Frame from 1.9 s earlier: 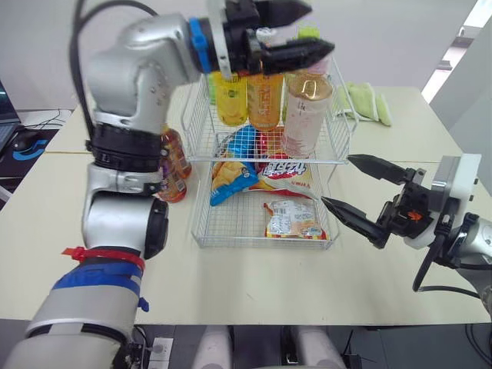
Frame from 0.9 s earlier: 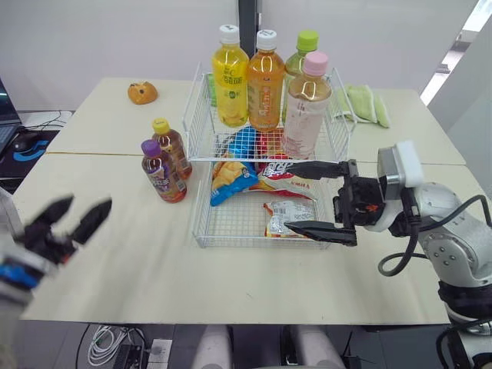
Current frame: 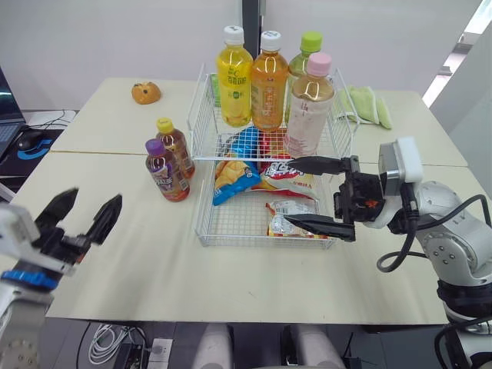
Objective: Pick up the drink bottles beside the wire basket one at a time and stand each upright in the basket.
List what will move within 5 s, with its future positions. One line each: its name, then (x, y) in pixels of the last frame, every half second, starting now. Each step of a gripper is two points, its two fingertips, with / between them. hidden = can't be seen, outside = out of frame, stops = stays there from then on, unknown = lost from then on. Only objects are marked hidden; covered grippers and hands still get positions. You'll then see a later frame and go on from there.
purple-capped iced tea bottle: (165, 172) (165, 172) (165, 172) (165, 172) (160, 175) (136, 165) (147, 111) (211, 84) (252, 93) (266, 102) (268, 106)
left gripper: (78, 188)/(121, 194) (128, 141)/(168, 150) (136, 140)/(172, 149) (143, 141)/(170, 147) (139, 145)/(162, 149) (107, 126)/(134, 134) (109, 45)/(135, 50) (188, 12)/(212, 30) (244, 33)/(265, 58) (263, 46)/(282, 71) (258, 48)/(276, 79)
right gripper: (287, 163)/(283, 216) (291, 160)/(284, 211) (293, 160)/(285, 212) (294, 160)/(285, 211) (294, 160)/(285, 211) (293, 158)/(283, 209) (301, 155)/(288, 203) (318, 156)/(298, 200) (329, 158)/(304, 201) stops

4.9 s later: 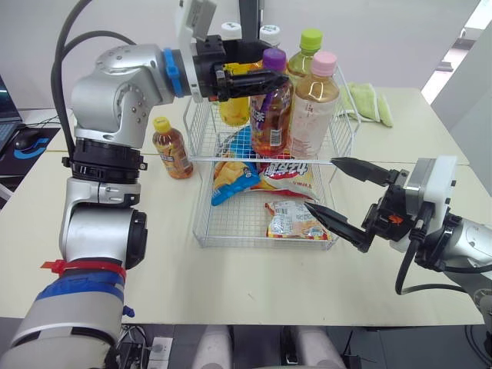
yellow-capped iced tea bottle: (172, 150) (172, 150) (172, 150) (172, 150) (172, 150) (172, 150) (172, 150) (172, 150) (172, 150) (154, 153) (127, 126)
left gripper: (271, 45)/(289, 78) (203, 58)/(225, 85) (132, 104)/(161, 123) (89, 164)/(124, 173) (100, 161)/(137, 168) (125, 143)/(159, 151) (150, 125)/(182, 134) (156, 118)/(187, 127) (160, 118)/(184, 124) (142, 117)/(163, 123) (113, 78)/(132, 87)
right gripper: (331, 160)/(304, 203) (324, 148)/(301, 195) (306, 146)/(294, 199) (284, 151)/(285, 208) (283, 146)/(283, 202) (293, 142)/(286, 195) (302, 137)/(289, 189) (304, 136)/(289, 188) (304, 137)/(289, 188) (307, 136)/(290, 185) (318, 131)/(297, 179)

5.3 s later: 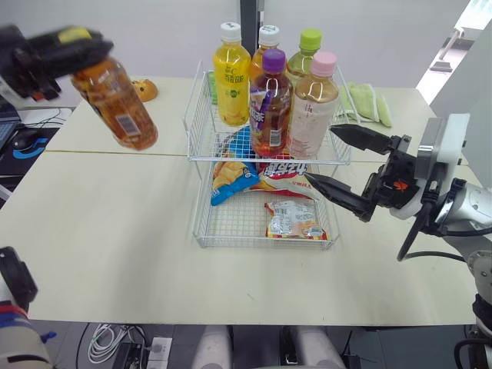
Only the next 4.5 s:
yellow-capped iced tea bottle: (111, 94) (157, 87) (202, 80) (219, 94) (222, 98) stops
left gripper: (98, 33)/(114, 45) (154, 25)/(166, 38) (210, 17)/(219, 31) (231, 43)/(237, 58) (232, 44)/(243, 72) (218, 28)/(234, 63) (163, 8)/(181, 26) (88, 30)/(113, 41) (71, 105)/(100, 118) (82, 159)/(113, 171)
right gripper: (329, 128)/(304, 174) (329, 127)/(302, 174) (328, 127)/(301, 174) (331, 128)/(302, 174) (332, 130)/(303, 175) (330, 131)/(302, 177) (333, 128)/(308, 177) (413, 124)/(420, 179) (467, 141)/(469, 182) (470, 158)/(447, 184)

